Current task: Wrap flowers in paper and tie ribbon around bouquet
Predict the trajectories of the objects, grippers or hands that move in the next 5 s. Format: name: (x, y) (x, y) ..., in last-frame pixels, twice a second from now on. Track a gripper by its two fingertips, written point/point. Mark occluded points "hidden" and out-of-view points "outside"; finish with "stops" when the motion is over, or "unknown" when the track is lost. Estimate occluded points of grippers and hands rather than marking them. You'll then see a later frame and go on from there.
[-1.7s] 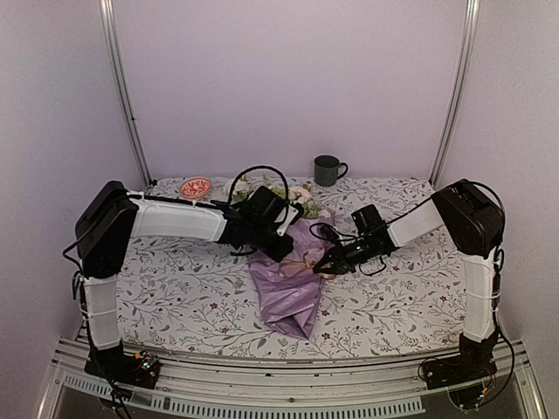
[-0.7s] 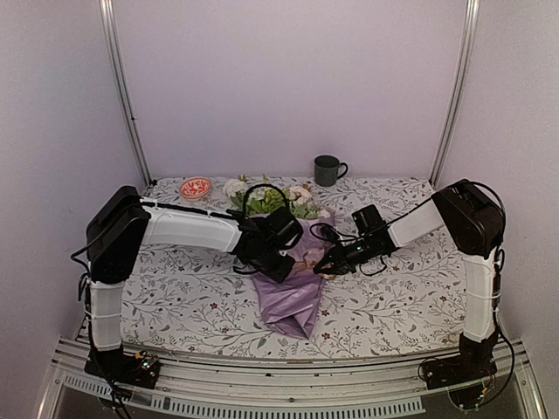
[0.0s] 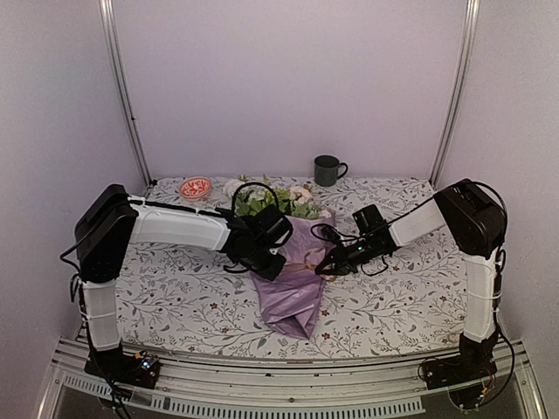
tan ribbon: (306, 266) (294, 268) (298, 265) (302, 262) (306, 263) (310, 263) (312, 266) (305, 265) (299, 263) (289, 268) (285, 274)
robot's left gripper: (271, 270)/(271, 270) (249, 262)/(249, 262) (240, 259)/(240, 259) (241, 254)/(241, 254) (259, 277)/(259, 277) (270, 261)/(270, 261) (270, 286)/(270, 286) (238, 265)/(238, 265) (225, 266)/(225, 266) (229, 272)/(229, 272) (222, 260)/(238, 271)
robot's right gripper: (318, 272)/(319, 272) (324, 266)/(325, 267) (346, 253)/(346, 253) (363, 249)/(363, 249) (364, 250)/(364, 251) (363, 252)/(363, 252) (361, 253)/(361, 254) (364, 250)/(364, 250) (373, 247)/(373, 247) (361, 239)/(361, 239) (336, 235)/(337, 235)

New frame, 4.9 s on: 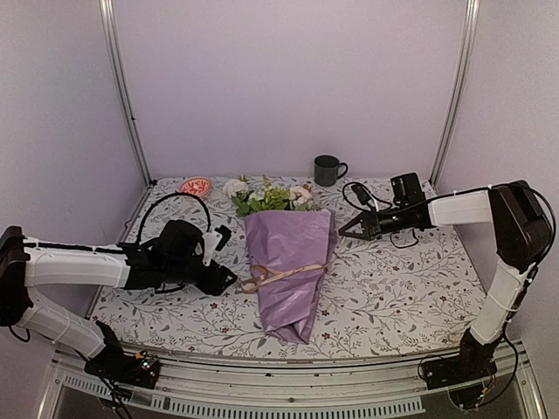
purple paper-wrapped bouquet: (286, 251) (286, 251) (286, 251) (286, 251) (286, 251) (286, 251) (286, 251) (286, 251) (286, 251) (292, 244) (299, 248)
tan ribbon: (285, 274) (288, 274) (290, 274) (290, 274) (290, 274) (290, 274) (287, 273) (283, 263) (283, 258) (298, 254) (302, 266)
robot's left gripper: (220, 268)/(237, 279) (279, 254)/(286, 271) (254, 249)/(264, 261) (242, 270)/(253, 278) (256, 269)/(264, 278) (261, 277)/(266, 281) (257, 271)/(257, 271) (227, 249)/(227, 249) (224, 239)/(224, 239) (206, 230)/(206, 230) (164, 268)/(164, 268)
robot's right gripper: (340, 233)/(340, 233) (324, 235)/(324, 235) (322, 233)/(322, 233) (322, 234)/(322, 234) (324, 234)/(324, 234) (325, 236)/(325, 236) (336, 231)/(336, 231) (347, 221)/(348, 221) (334, 221)/(334, 221) (374, 223)/(374, 223) (438, 250)/(439, 250)

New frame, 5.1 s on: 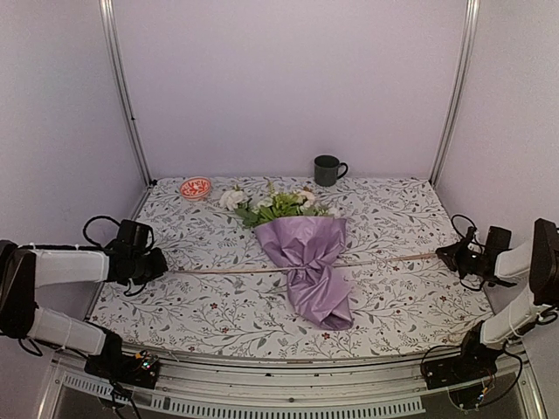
purple paper-wrapped bouquet: (300, 249) (287, 250) (287, 250) (287, 250) (287, 250) (297, 250) (300, 240) (299, 241) (298, 244) (295, 246) (291, 249)
tan ribbon: (302, 268) (299, 270) (295, 270) (292, 270) (292, 270) (301, 267) (304, 251) (302, 253) (300, 258) (306, 259) (313, 261)
robot's left gripper: (161, 267)/(161, 267) (154, 266)/(154, 266) (189, 216)/(189, 216) (196, 196)/(196, 196) (197, 196)/(197, 196) (165, 200)/(165, 200) (151, 226)/(151, 226) (150, 231)/(150, 231) (188, 214)/(188, 214) (252, 135)/(252, 135) (268, 136)/(268, 136)
robot's right gripper: (440, 250)/(440, 250) (446, 247)/(446, 248) (407, 211)/(421, 219) (328, 275)/(335, 260) (321, 287)/(323, 271) (339, 279)/(339, 278) (362, 250)/(362, 250) (364, 257)/(364, 257) (371, 262)/(382, 257) (311, 231)/(318, 204) (276, 246)/(277, 227)

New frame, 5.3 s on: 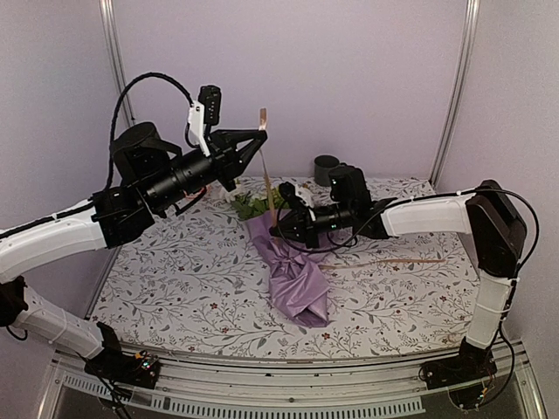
tan ribbon: (313, 261) (319, 263) (326, 266) (328, 266) (328, 266) (328, 266) (328, 266) (328, 266) (308, 248) (287, 231) (285, 255)
robot's left gripper: (266, 135)/(266, 135) (207, 267)/(236, 278) (256, 246)/(281, 272) (282, 235)/(295, 249) (289, 242)/(289, 242) (289, 242)/(289, 242) (286, 245)/(286, 245) (285, 247)/(285, 247) (285, 249)/(285, 249) (290, 254)/(290, 254) (289, 261)/(289, 261)
robot's right gripper: (271, 233)/(271, 232) (278, 238)/(278, 238) (279, 242)/(279, 242) (279, 242)/(279, 242) (295, 228)/(304, 216) (425, 239)/(447, 246) (436, 254)/(453, 267) (439, 257)/(439, 258) (409, 201)/(410, 201) (257, 146)/(257, 146) (212, 192)/(237, 180)

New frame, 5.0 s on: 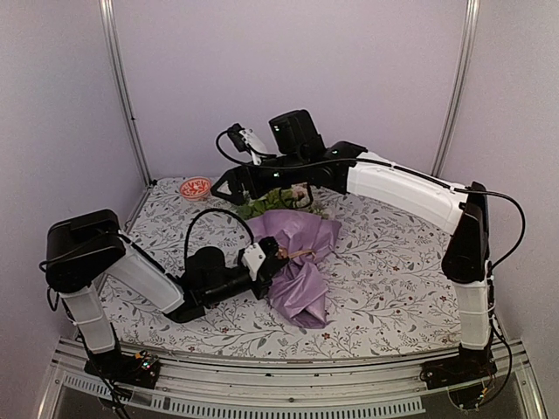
tan ribbon: (285, 256) (281, 258) (277, 261) (273, 264) (271, 266) (273, 264) (285, 260) (301, 260) stops
robot's left gripper: (289, 260)/(289, 260) (287, 259)/(287, 259) (290, 258)/(290, 258) (266, 239)/(290, 263) (203, 271)/(231, 273) (218, 273)/(218, 273) (289, 234)/(289, 234) (377, 271)/(377, 271) (360, 260)/(362, 300) (270, 225)/(287, 240) (276, 229)/(288, 238)
robot's right gripper: (214, 191)/(239, 179) (285, 218)/(293, 210) (277, 249)/(281, 243) (285, 240)/(286, 240) (286, 242)/(286, 242) (286, 242)/(286, 242) (282, 225)/(282, 225) (283, 218)/(284, 218) (286, 224)/(286, 224) (281, 219)/(281, 219) (277, 219)/(277, 219)

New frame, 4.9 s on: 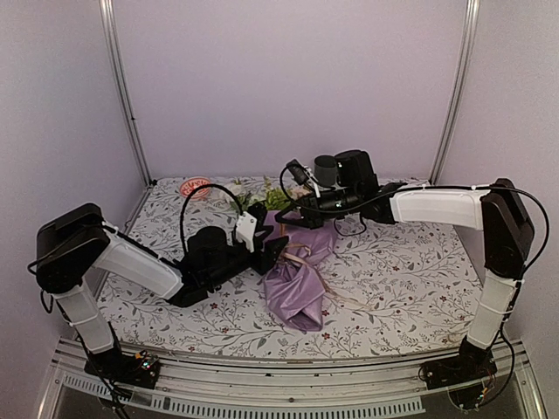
robot's left gripper: (273, 228)/(287, 238) (282, 237)/(282, 237) stops
robot's right gripper: (277, 218)/(277, 218) (288, 226)/(291, 222) (298, 246)/(302, 240) (298, 250)/(300, 246) (299, 250)/(299, 250) (291, 277)/(293, 273) (311, 257)/(314, 252) (305, 240)/(306, 239) (297, 256)/(297, 255) (288, 261)/(288, 259) (286, 271)/(286, 264)

